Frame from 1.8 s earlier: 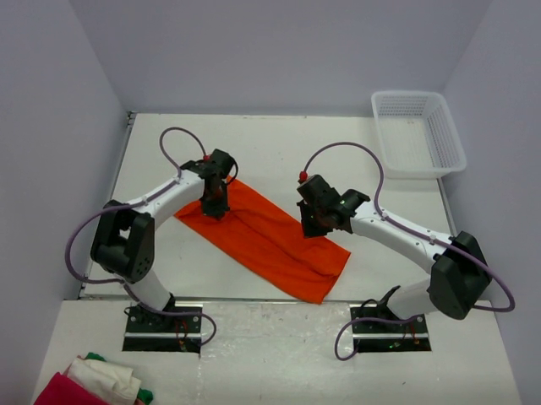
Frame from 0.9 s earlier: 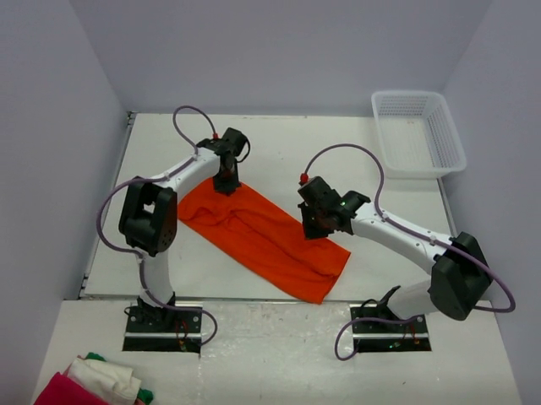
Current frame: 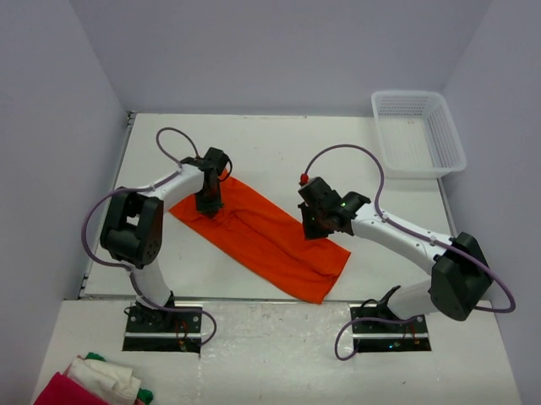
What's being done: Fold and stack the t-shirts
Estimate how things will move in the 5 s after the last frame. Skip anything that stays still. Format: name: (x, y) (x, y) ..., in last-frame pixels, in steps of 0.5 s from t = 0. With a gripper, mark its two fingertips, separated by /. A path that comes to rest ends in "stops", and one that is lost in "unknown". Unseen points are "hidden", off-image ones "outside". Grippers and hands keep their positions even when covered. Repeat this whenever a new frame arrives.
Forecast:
orange t-shirt: (261, 235) (261, 233) (261, 233) (261, 234) (261, 235) (261, 223) (250, 203) (248, 202) stops
robot's left gripper: (211, 217)/(211, 217) (216, 229)/(216, 229) (214, 211)/(214, 211) (227, 192)/(227, 192) (222, 200)/(222, 200) (230, 177)/(230, 177) (243, 157)/(243, 157) (241, 123)/(243, 123) (233, 197)/(233, 197) (225, 226)/(225, 226) (223, 233)/(223, 233)
robot's right gripper: (306, 237)/(306, 237) (305, 237)/(305, 237) (309, 237)/(309, 237) (312, 242)/(312, 242) (313, 253)/(313, 253) (301, 250)/(301, 250) (272, 245)/(272, 245) (276, 232)/(276, 232) (272, 255)/(273, 254) (264, 265)/(264, 265) (258, 274)/(258, 274)

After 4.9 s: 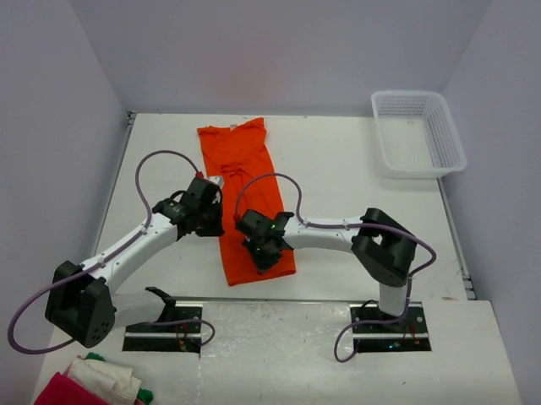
orange t-shirt: (246, 202) (242, 204) (237, 201) (237, 201) (237, 201) (237, 201) (238, 200) (250, 200) (266, 200) (276, 201) (277, 201)
robot's left gripper: (222, 232)/(222, 232) (222, 244)/(222, 244) (210, 230)/(210, 230) (238, 178)/(238, 178) (235, 153)/(235, 153) (236, 156)/(236, 156) (236, 154)/(236, 154) (251, 152)/(251, 152) (272, 156)/(272, 156) (273, 154)/(273, 154) (273, 147)/(274, 147)
robot's right gripper: (260, 272)/(260, 272) (247, 274)/(247, 274) (244, 259)/(245, 259) (272, 244)/(272, 244) (268, 260)/(268, 260) (261, 258)/(261, 258) (254, 261)/(254, 261) (263, 260)/(263, 260) (284, 259)/(284, 259) (299, 263)/(299, 263) (289, 263)/(305, 261)

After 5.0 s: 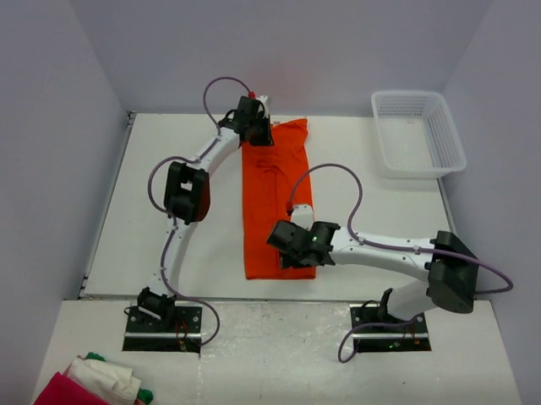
orange t-shirt: (277, 201) (277, 201) (277, 201) (277, 201) (277, 201) (277, 201) (277, 201) (278, 202) (278, 203) (277, 209) (276, 215)
robot's left gripper: (273, 144)/(274, 144) (241, 161)/(249, 160) (235, 245)/(242, 244) (236, 254)/(243, 253) (236, 261)/(243, 259) (239, 264)/(246, 262) (237, 276)/(248, 274) (243, 277)/(254, 275) (252, 277)/(253, 277) (246, 281)/(246, 281) (244, 287)/(244, 287)
robot's right gripper: (287, 261)/(307, 258) (320, 251)/(343, 254) (310, 271)/(328, 275) (301, 267)/(315, 271) (300, 268)/(309, 271) (306, 274)/(307, 274) (306, 275)/(306, 275) (306, 276)/(306, 276) (308, 276)/(308, 276) (306, 281)/(306, 281) (303, 289)/(303, 289)

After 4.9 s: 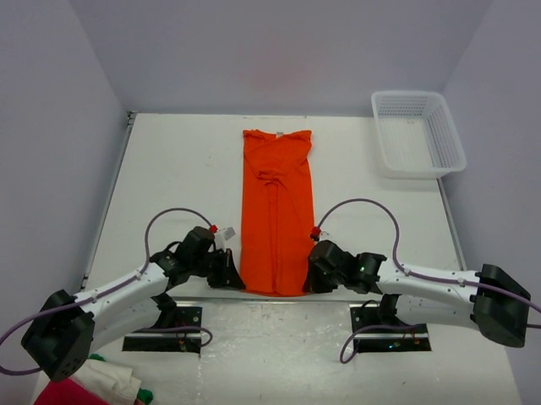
orange t-shirt: (276, 215) (276, 207) (277, 190) (275, 180) stops
robot's left gripper: (244, 287)/(244, 287) (248, 260)/(248, 260) (251, 195)/(251, 195) (253, 184)/(253, 184) (241, 176)/(252, 175) (259, 175)/(259, 175) (269, 184)/(269, 184) (269, 183)/(269, 183) (254, 161)/(254, 161) (246, 152)/(246, 152) (255, 186)/(255, 186)
robot's right gripper: (304, 289)/(304, 289) (302, 257)/(302, 257) (305, 205)/(305, 205) (303, 188)/(303, 188) (299, 154)/(319, 152) (314, 188)/(314, 188) (294, 198)/(294, 198) (288, 207)/(288, 207) (291, 214)/(291, 214) (294, 166)/(294, 166) (297, 181)/(297, 181)

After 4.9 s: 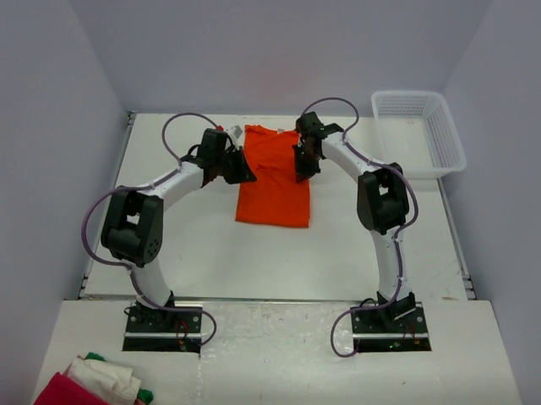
orange t-shirt: (275, 178) (275, 178) (273, 180) (272, 183) (268, 194) (264, 204) (262, 211) (264, 211) (271, 212) stops
robot's left gripper: (256, 179)/(256, 179) (255, 191)/(255, 191) (249, 207)/(249, 207) (247, 214)/(247, 214) (246, 229)/(246, 229) (240, 246)/(240, 246) (241, 245)/(241, 245) (243, 243)/(243, 243) (246, 243)/(246, 243) (244, 248)/(244, 248) (240, 240)/(241, 240)
robot's right gripper: (298, 181)/(298, 181) (298, 183)/(298, 183) (307, 174)/(307, 174) (309, 175)/(309, 175) (308, 180)/(308, 180) (296, 227)/(296, 227) (296, 236)/(296, 236) (298, 239)/(298, 239) (306, 242)/(306, 242) (307, 242)/(307, 242) (306, 239)/(315, 241)

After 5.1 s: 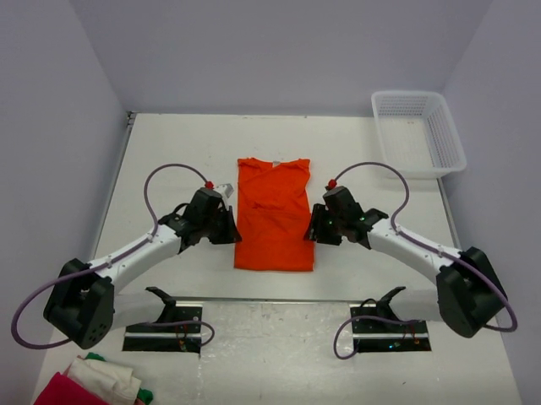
orange t-shirt: (273, 216) (273, 216) (273, 216) (273, 216) (272, 216) (273, 216) (273, 217) (273, 217) (271, 221) (270, 227) (270, 234)
robot's left gripper: (240, 239)/(240, 239) (234, 246)/(235, 246) (232, 249)/(233, 249) (228, 252)/(230, 251) (226, 265)/(236, 264) (229, 266)/(239, 264) (235, 262)/(243, 260) (232, 263)/(241, 261) (235, 266)/(235, 266) (233, 271)/(233, 271) (229, 276)/(229, 276)
robot's right gripper: (305, 238)/(316, 240) (309, 265)/(324, 270) (298, 264)/(311, 269) (306, 272)/(307, 272) (303, 272)/(303, 272) (302, 273)/(302, 273) (303, 274)/(303, 274) (303, 274)/(303, 274) (304, 274)/(304, 274) (308, 276)/(308, 276) (306, 282)/(306, 282)

